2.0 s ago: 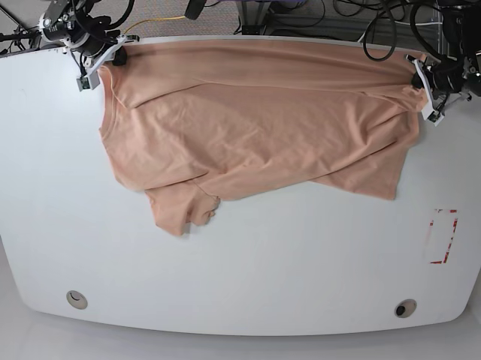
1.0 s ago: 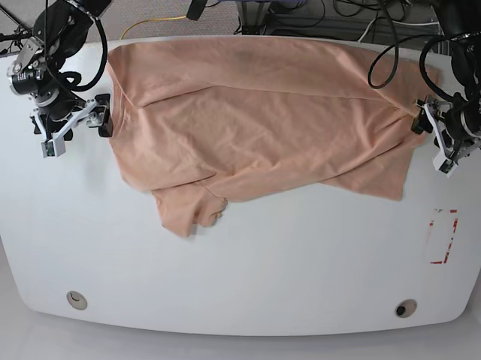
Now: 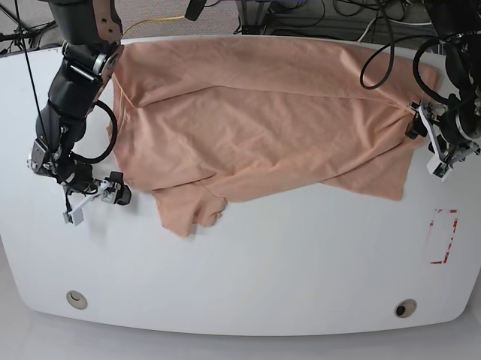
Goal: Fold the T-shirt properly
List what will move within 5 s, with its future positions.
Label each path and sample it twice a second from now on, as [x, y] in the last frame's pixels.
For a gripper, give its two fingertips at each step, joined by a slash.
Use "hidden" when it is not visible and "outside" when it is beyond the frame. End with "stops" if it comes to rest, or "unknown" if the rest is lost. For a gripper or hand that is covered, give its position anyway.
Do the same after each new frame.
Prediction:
peach T-shirt: [257, 119] [257, 119] [257, 119] [257, 119] [257, 119] [257, 119] [257, 119] [259, 125] [263, 138] stops
robot's left gripper: [427, 153]/[408, 141] [427, 153]/[408, 141] [427, 162]/[407, 150] [428, 191]/[401, 182] [417, 189]/[389, 191] [426, 188]/[400, 194] [388, 194]/[383, 193] [387, 193]/[386, 193] [411, 206]/[410, 206] [412, 215]/[411, 215] [411, 201]/[411, 201]
robot's right gripper: [123, 203]/[96, 196] [164, 210]/[136, 206] [195, 213]/[167, 213] [188, 208]/[182, 208] [188, 207]/[182, 207] [188, 206]/[182, 206] [188, 206]/[182, 206] [184, 206]/[181, 206] [171, 240]/[169, 240] [154, 257]/[154, 258] [151, 227]/[151, 228]

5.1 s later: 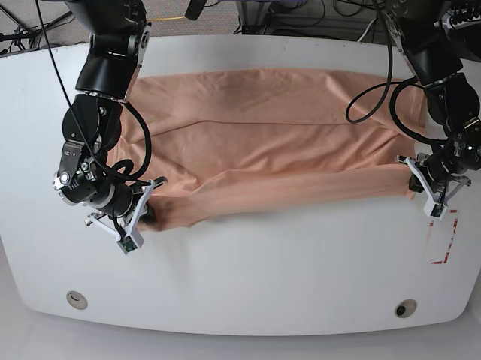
peach T-shirt: [263, 141] [266, 128] [267, 117] [267, 112] stops
robot's left gripper: [413, 195]/[413, 195] [413, 161]/[412, 161] [414, 138]/[414, 138] [417, 129]/[416, 128] [425, 126]/[408, 116] [419, 141]/[401, 130] [411, 119]/[393, 109] [408, 118]/[391, 110] [407, 120]/[389, 112] [408, 125]/[391, 117] [416, 144]/[398, 135]
robot's right gripper: [151, 221]/[151, 221] [148, 176]/[147, 177] [146, 134]/[146, 134] [150, 119]/[144, 122] [160, 125]/[123, 138] [150, 165]/[115, 169] [149, 164]/[133, 163] [136, 166]/[135, 166] [109, 145]/[108, 144] [118, 167]/[91, 159] [175, 132]/[164, 134]

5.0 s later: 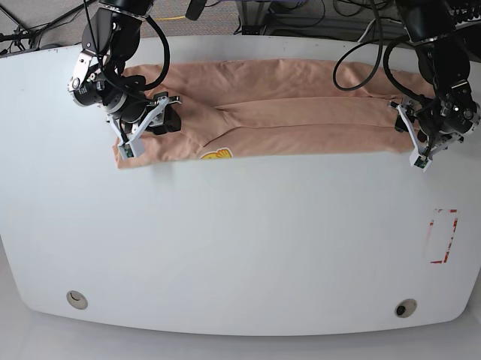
peach T-shirt: [269, 110] [272, 112] [272, 112] [272, 112] [272, 112] [267, 112] [255, 114] [244, 116] [238, 116] stops
robot's left gripper: [416, 144]/[398, 135] [438, 149]/[413, 143] [444, 121]/[423, 120] [439, 120]/[418, 118] [439, 122]/[419, 121] [415, 124]/[412, 123] [388, 132]/[385, 131] [315, 149]/[312, 146] [289, 142]/[286, 139] [292, 146]/[282, 136] [251, 156]/[237, 133]
robot's right gripper: [175, 132]/[164, 134] [185, 129]/[177, 130] stops

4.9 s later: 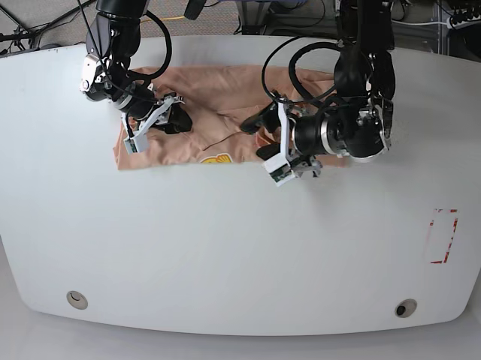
peach T-shirt: [234, 117] [234, 117] [231, 117] [228, 119] [228, 119] [228, 119] [228, 119] [219, 122] [195, 153] [185, 165] [187, 164]
robot's left gripper: [264, 158]/[249, 138] [331, 172]/[315, 158] [331, 135]/[325, 129] [327, 127]/[322, 123] [332, 127]/[327, 123] [332, 127]/[327, 123] [332, 127]/[327, 123] [319, 130]/[314, 126] [269, 152]/[264, 148] [235, 155]/[230, 152] [222, 148]/[218, 144]
robot's right gripper: [186, 130]/[177, 130] [185, 130]/[177, 131] [181, 136]/[168, 138] [133, 165]/[106, 163] [101, 146]/[84, 136] [133, 138]/[118, 129] [159, 137]/[142, 133] [136, 136]/[135, 136] [124, 163]/[122, 163] [142, 187]/[140, 187] [177, 193]/[175, 194]

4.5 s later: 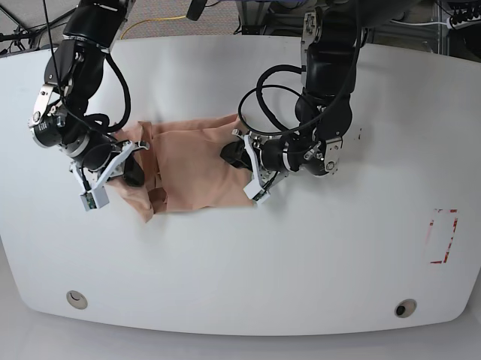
peach T-shirt: [185, 165] [187, 164] [190, 164] [191, 163] [196, 161] [214, 159] [215, 159] [216, 159] [219, 161] [222, 163] [223, 164]
robot's left gripper: [235, 155]/[230, 152] [222, 148]/[218, 144] [222, 148]/[217, 144] [220, 147]/[211, 141] [222, 151]/[211, 143] [252, 164]/[242, 156] [327, 155]/[316, 145] [381, 150]/[369, 142] [378, 139]/[367, 131] [373, 137]/[362, 128] [354, 139]/[342, 129]
robot's right gripper: [142, 187]/[140, 187] [177, 193]/[175, 194] [210, 185]/[205, 187] [212, 174]/[178, 190] [206, 199]/[171, 213] [190, 176]/[157, 190] [221, 156]/[189, 175] [235, 151]/[222, 160] [264, 202]/[252, 210] [244, 191]/[231, 201] [252, 140]/[228, 160]

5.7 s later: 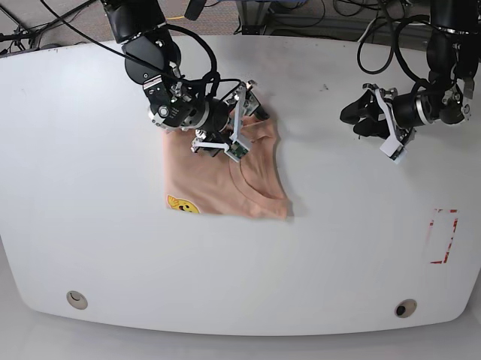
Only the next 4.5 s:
peach T-shirt: [223, 164] [223, 163] [224, 158] [226, 151] [226, 151] [227, 151] [225, 152] [229, 156] [243, 158] [253, 158]
robot's left gripper: [354, 136]/[343, 126] [355, 136]/[343, 126] [355, 136]/[343, 125] [349, 145]/[337, 133] [277, 140]/[267, 126] [225, 133]/[218, 123] [225, 126]/[221, 120] [253, 139]/[250, 134] [296, 174]/[293, 169] [306, 199]/[303, 194]
robot's right gripper: [266, 123]/[243, 145] [261, 133]/[260, 134] [261, 128]/[260, 129] [275, 103]/[249, 129] [205, 173]/[172, 194] [189, 207]/[178, 214] [199, 196]/[188, 202] [186, 176]/[181, 179] [207, 142]/[202, 145] [228, 137]/[222, 140]

